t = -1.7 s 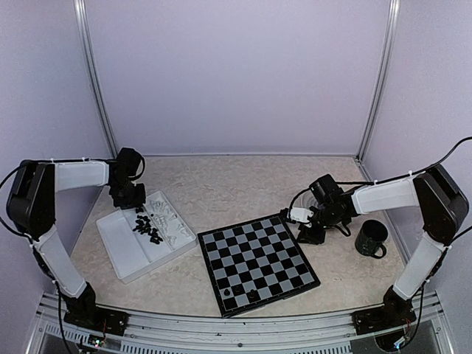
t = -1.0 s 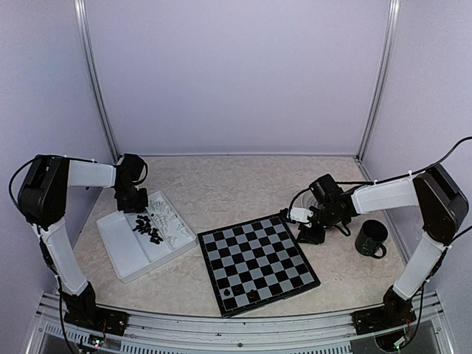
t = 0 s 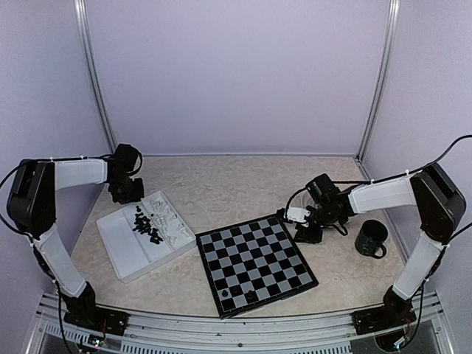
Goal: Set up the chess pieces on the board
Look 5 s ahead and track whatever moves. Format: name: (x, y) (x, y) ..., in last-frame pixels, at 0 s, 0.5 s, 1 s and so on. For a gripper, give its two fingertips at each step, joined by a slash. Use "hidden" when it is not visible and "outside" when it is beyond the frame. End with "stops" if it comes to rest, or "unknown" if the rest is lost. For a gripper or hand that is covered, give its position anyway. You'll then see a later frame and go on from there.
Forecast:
black pawn: (139, 209) (138, 210) (137, 211) (136, 210) hidden hidden hidden (246, 283) stops
robot's left gripper: (132, 200)/(138, 199) (134, 205)/(139, 203) (134, 207)/(137, 206) (135, 206)/(137, 206) (183, 193)/(185, 193) (247, 254)/(248, 256) (248, 276)/(249, 278) (246, 281)/(248, 283) (245, 284)/(247, 286) stops

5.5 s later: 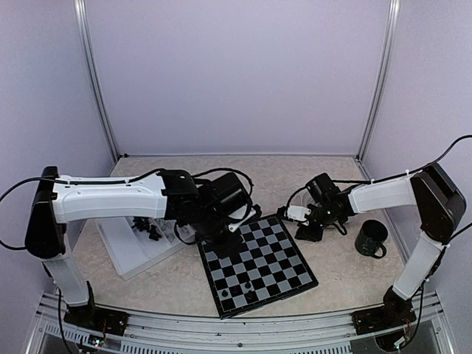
black pawn: (154, 238) (154, 238) (154, 238) (154, 238) (159, 234) (161, 224) (199, 198) (216, 189) (223, 186) (225, 187) (229, 190)
robot's left gripper: (229, 246)/(236, 254) (142, 227)/(150, 228) (143, 230)/(150, 230) (149, 236)/(156, 237) (153, 232)/(155, 232) (155, 223)/(156, 223) (194, 200)/(195, 200) (217, 189)/(219, 188) (218, 187)/(220, 187) (220, 190)/(222, 189) (221, 192)/(224, 190)
robot's right gripper: (297, 238)/(300, 226) (297, 237)/(299, 225) (297, 237)/(299, 225) (296, 237)/(299, 225) (295, 235)/(298, 224) (288, 222)/(291, 211) (239, 176)/(243, 172) (222, 193)/(225, 192) (222, 191)/(225, 191) (225, 186)/(227, 186) (227, 184)/(227, 184)

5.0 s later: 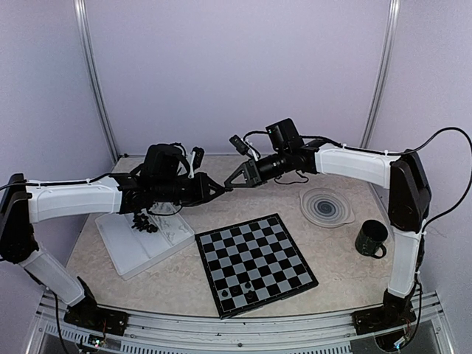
black pawn: (228, 190) (243, 194) (267, 229) (283, 265) (293, 279) stops
robot's left gripper: (221, 192)/(224, 191) (211, 186)/(219, 184) (175, 161)/(183, 159) (165, 183)/(173, 181) (165, 183)/(173, 182) (166, 184)/(174, 182) (167, 185)/(175, 183) (177, 194)/(185, 193) (187, 206)/(195, 205) (185, 211)/(194, 210) (177, 208)/(186, 208)
robot's right gripper: (227, 184)/(227, 184) (242, 190)/(243, 190) (267, 225)/(267, 225) (283, 269)/(283, 268) (293, 281)/(292, 280) (292, 280)/(291, 280) (289, 284)/(286, 275) (266, 180)/(269, 173) (259, 112)/(251, 119) (279, 103)/(261, 117) (279, 97)/(268, 105)

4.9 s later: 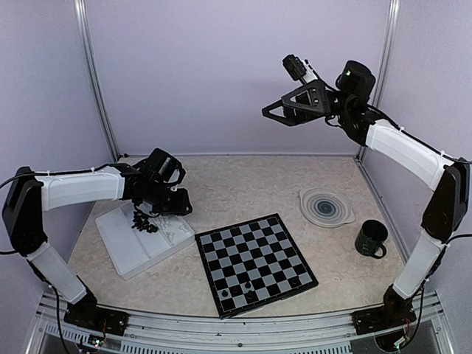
black pawn: (153, 229) (153, 229) (153, 229) hidden hidden hidden (160, 223) (160, 223) (160, 223) (162, 219) (169, 209)
black chess piece: (142, 223) (142, 223) (142, 223) hidden hidden hidden (150, 218) hidden hidden hidden (150, 218)
white plastic tray: (145, 234) (145, 234) (145, 234) (145, 234) (145, 234) (149, 229) stops
robot's left gripper: (182, 211)/(191, 210) (162, 211)/(170, 211) (149, 219)/(158, 220) (149, 229)/(157, 231) (148, 228)/(157, 230) (151, 223)/(159, 225) (152, 214)/(161, 215) (155, 212)/(161, 214) (158, 217)/(162, 219) (159, 218)/(162, 220) (161, 211)/(163, 212)
robot's right gripper: (284, 100)/(265, 113) (289, 136)/(307, 124) (306, 194)/(321, 176) (304, 193)/(319, 174) (304, 194)/(318, 175) (303, 196)/(317, 178) (301, 197)/(315, 179) (301, 198)/(313, 180) (300, 199)/(312, 181) stops

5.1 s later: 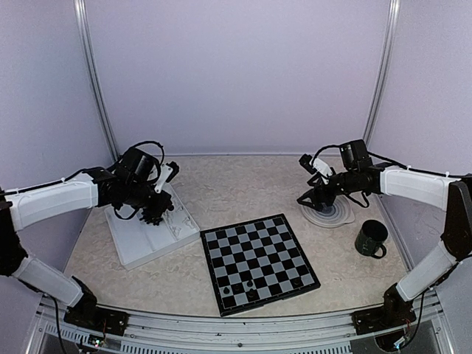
black pawn: (170, 207) (261, 226) (290, 272) (287, 282) stops
robot's left gripper: (169, 204)/(170, 205) (252, 216)/(254, 218) (288, 268)/(289, 270) (291, 281)/(291, 283) (288, 283)/(288, 285) (286, 280)/(288, 286) (259, 241)/(265, 249) (155, 211)/(162, 212) (143, 208)/(151, 209) (143, 211)/(152, 212) (148, 217)/(152, 217)
robot's right gripper: (299, 201)/(309, 184) (301, 202)/(312, 184) (302, 200)/(314, 183) (302, 202)/(314, 184) (302, 203)/(313, 185) (301, 204)/(313, 187) (301, 207)/(312, 190) (300, 209)/(311, 193) (300, 209)/(310, 193) (299, 211)/(308, 195) (298, 213)/(307, 198)

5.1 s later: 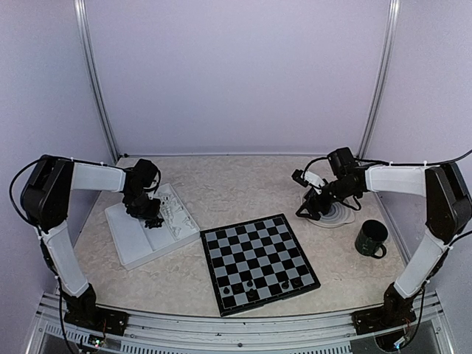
black chess piece: (151, 219) (151, 209) (156, 206) (164, 205) (171, 205) (176, 205) (177, 205) (177, 205) (175, 195) (170, 170) (170, 173)
robot's left gripper: (150, 218)/(153, 218) (152, 203)/(154, 203) (155, 196)/(157, 195) (165, 195)/(166, 193) (173, 199)/(174, 198) (176, 200)/(177, 199) (177, 201)/(178, 199) (178, 201)/(178, 199) (177, 200)/(178, 199) (169, 168)/(170, 167) (170, 169)/(171, 169)
robot's right gripper: (298, 214)/(306, 198) (296, 215)/(304, 199) (263, 209)/(268, 191) (203, 219)/(202, 201) (186, 217)/(182, 203) (181, 221)/(178, 211) (177, 215)/(175, 211) (177, 215)/(175, 212) (175, 213)/(174, 212) (186, 232)/(186, 231) (252, 254)/(251, 253)

